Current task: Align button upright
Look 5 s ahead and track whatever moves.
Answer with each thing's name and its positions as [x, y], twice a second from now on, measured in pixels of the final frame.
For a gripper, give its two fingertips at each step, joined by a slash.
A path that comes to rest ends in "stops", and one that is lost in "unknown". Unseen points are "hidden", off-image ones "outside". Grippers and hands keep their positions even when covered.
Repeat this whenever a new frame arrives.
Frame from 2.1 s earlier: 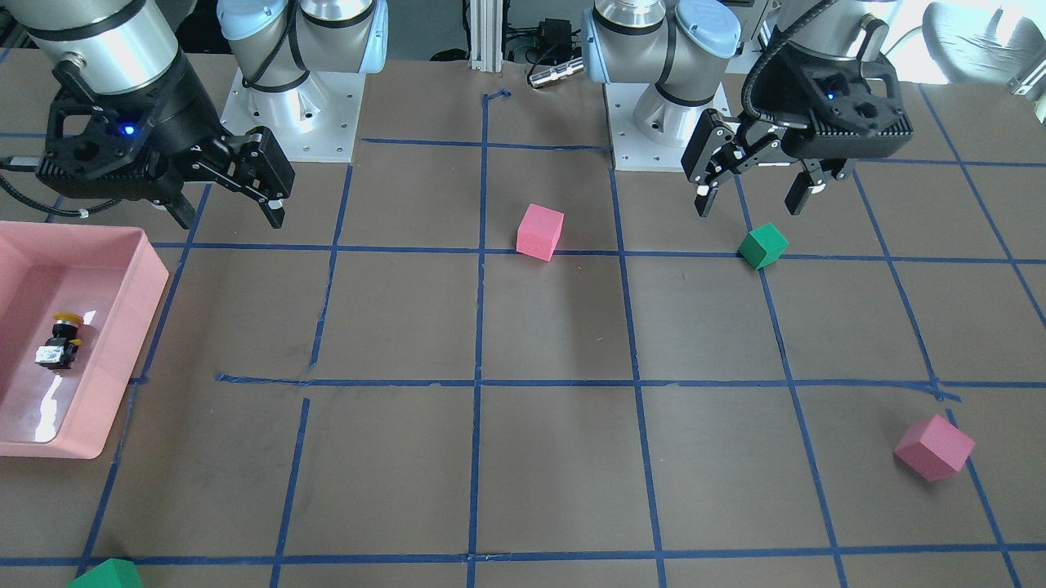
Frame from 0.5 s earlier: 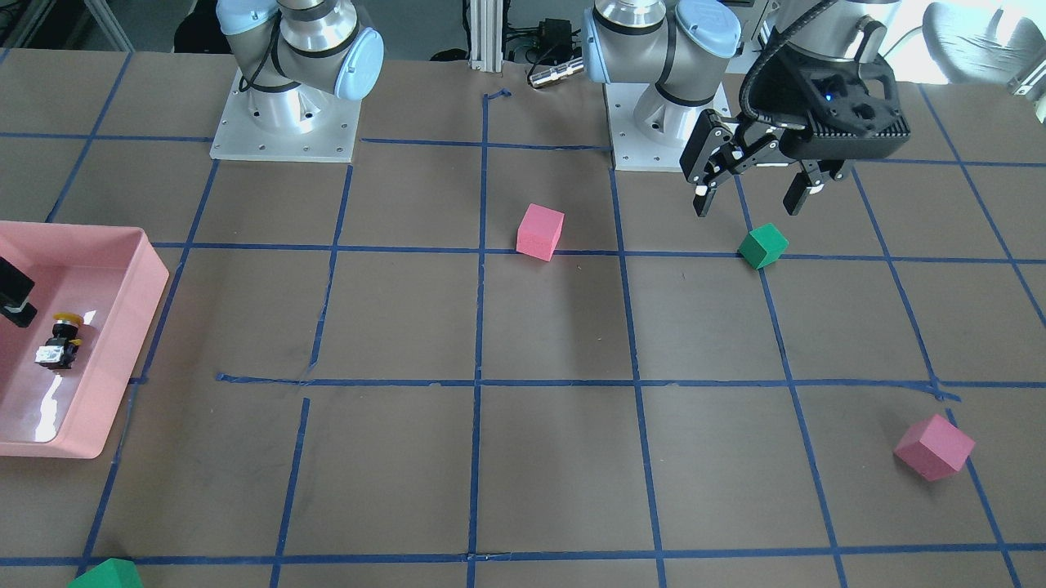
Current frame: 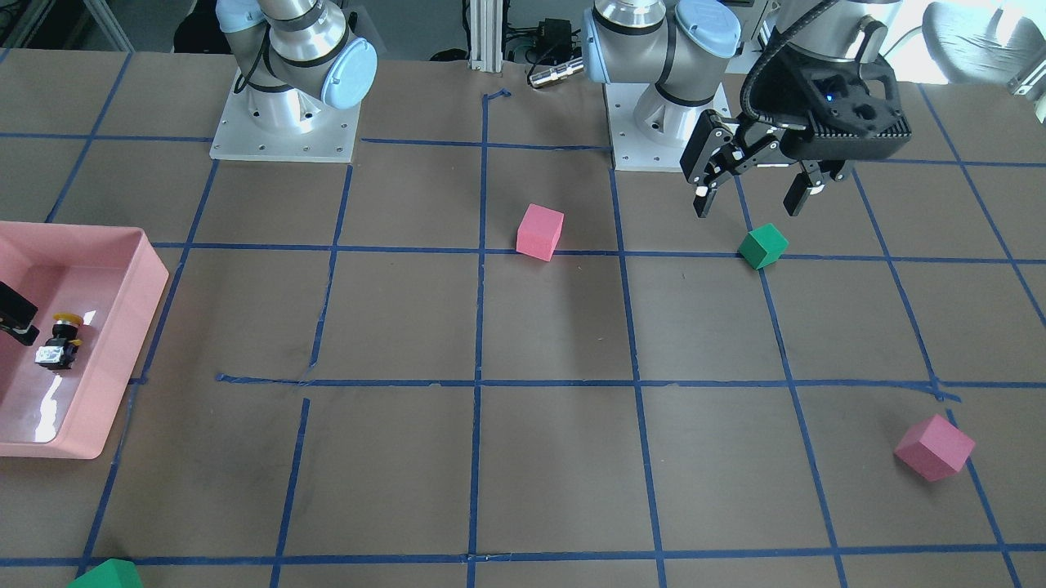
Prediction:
robot's right gripper: [32, 342]/outside [41, 354]/outside [41, 362]/outside [47, 362]/outside [62, 360]/outside [74, 356]/[12, 356] [89, 350]/[29, 351] [90, 350]/[32, 351] [78, 350]/[47, 350] [55, 344]/[27, 344] outside

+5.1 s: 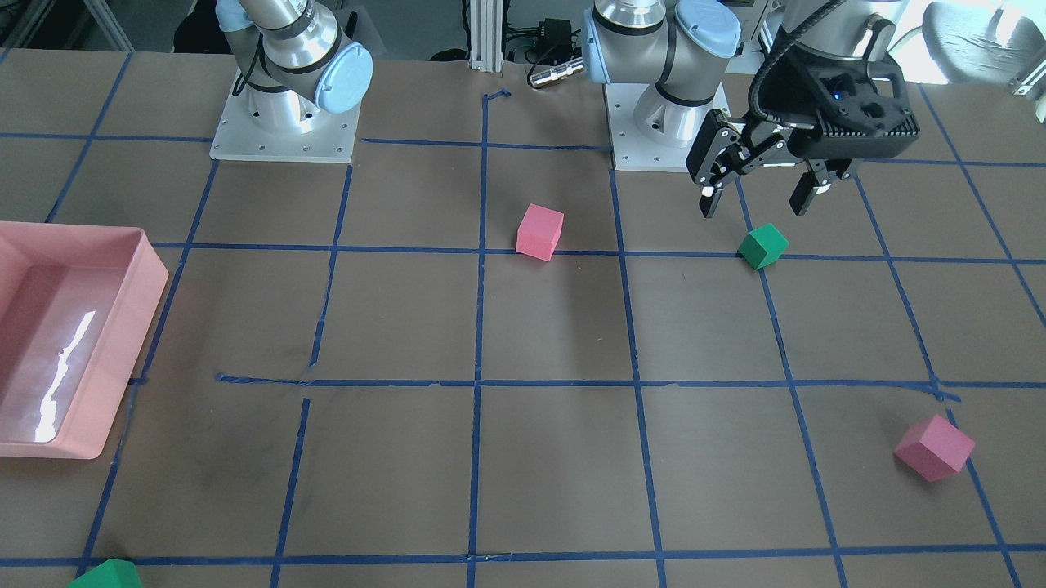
yellow-capped black push button: hidden hidden [301, 384] hidden hidden hidden hidden hidden hidden [487, 358] [487, 358]
robot's left gripper: [790, 208]/[707, 211] [790, 208]/[707, 211] [790, 208]/[707, 211] [791, 208]/[708, 212] [791, 208]/[708, 212] [791, 208]/[708, 212] [793, 209]/[710, 212] [794, 209]/[711, 213] [795, 210]/[712, 213] [799, 213]/[716, 218] [787, 230]/[706, 234]
robot's right gripper: outside [65, 352]/[26, 355] [240, 374]/[205, 375] [412, 383]/[382, 381] [497, 368]/[470, 369] [504, 368]/[478, 370] [503, 365]/[477, 365] [503, 361]/[476, 360] [517, 356]/[464, 356] [464, 333]/[396, 334] [347, 249]/[270, 250]

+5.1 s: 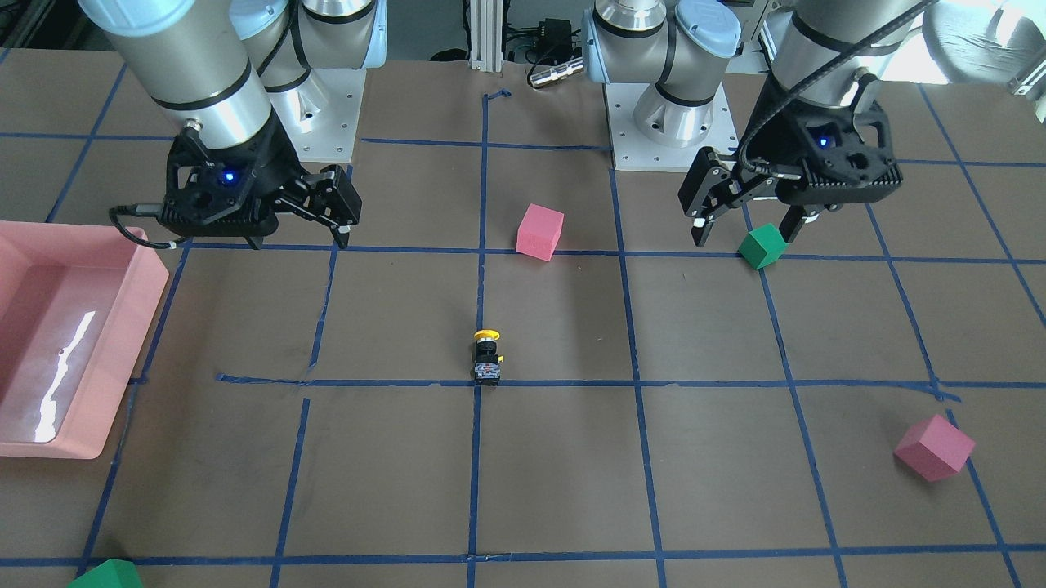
robot's left gripper: [782, 233]/[701, 238] [712, 279]/[637, 280] [625, 281]/[556, 282] [566, 289]/[504, 287] [533, 305]/[476, 301] [519, 329]/[465, 327] [513, 344]/[463, 343] [513, 346]/[467, 344] [501, 349]/[476, 349] [501, 359]/[475, 358] [543, 366]/[515, 369]
robot's right gripper: [344, 241]/[266, 242] [338, 217]/[260, 219] [321, 215]/[239, 214] stops

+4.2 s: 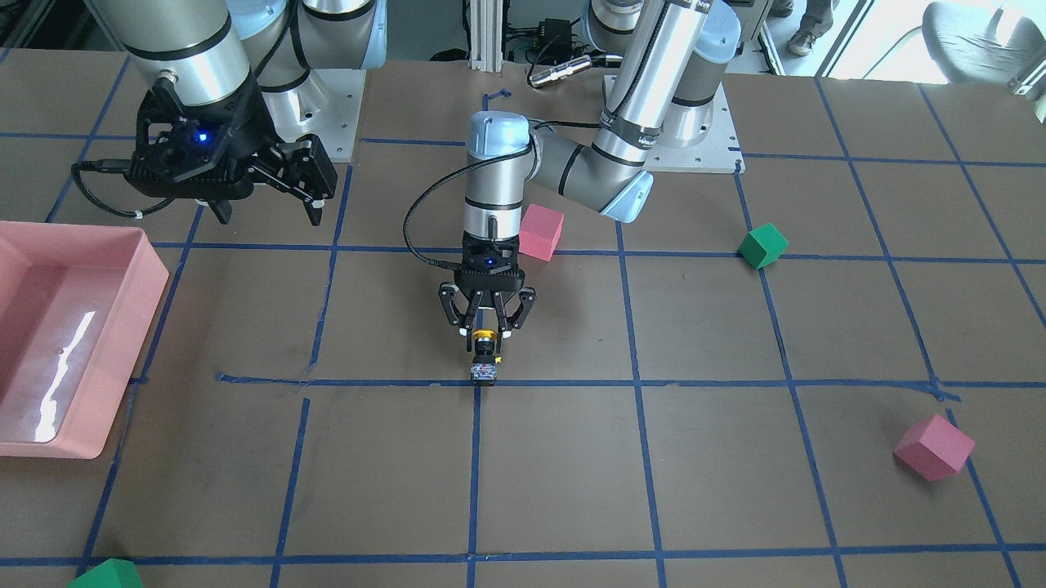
yellow-capped black push button: [484, 356] [495, 357] [505, 358] [506, 359] [482, 360] [481, 367] [479, 374] stops
robot's left gripper: [498, 350]/[473, 349] [521, 368]/[494, 368] [549, 353]/[523, 359] [503, 329]/[482, 344] [480, 345]/[468, 366] [480, 353]/[470, 376] [475, 353]/[465, 376] [492, 335]/[467, 385] [542, 300]/[502, 343] [655, 236]/[586, 244] [765, 212]/[680, 209]

